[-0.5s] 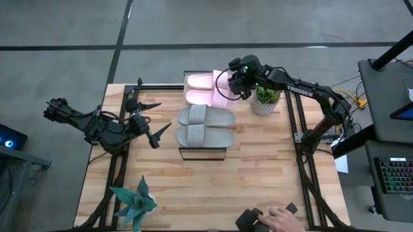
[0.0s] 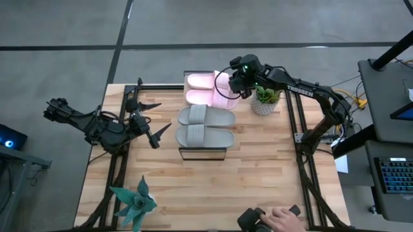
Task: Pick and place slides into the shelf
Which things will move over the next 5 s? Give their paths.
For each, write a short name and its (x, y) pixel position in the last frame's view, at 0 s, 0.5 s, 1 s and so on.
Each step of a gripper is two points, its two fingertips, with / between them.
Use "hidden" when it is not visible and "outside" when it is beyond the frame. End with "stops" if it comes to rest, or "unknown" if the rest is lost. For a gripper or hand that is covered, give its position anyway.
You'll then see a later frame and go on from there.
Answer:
robot's left gripper: (162, 104)/(171, 122) (165, 108)/(173, 125) (182, 123)/(183, 131) (176, 120)/(176, 120) (162, 133)/(162, 133) (161, 133)/(161, 133) (163, 132)/(163, 132) (162, 130)/(162, 130) (162, 130)/(162, 130) (162, 131)/(162, 131) (163, 138)/(163, 138)
robot's right gripper: (230, 78)/(230, 78) (222, 77)/(222, 77) (223, 91)/(223, 91) (229, 97)/(229, 97) (229, 100)/(229, 100) (228, 102)/(228, 102) (237, 117)/(237, 117) (255, 128)/(255, 128) (261, 136)/(261, 136) stops

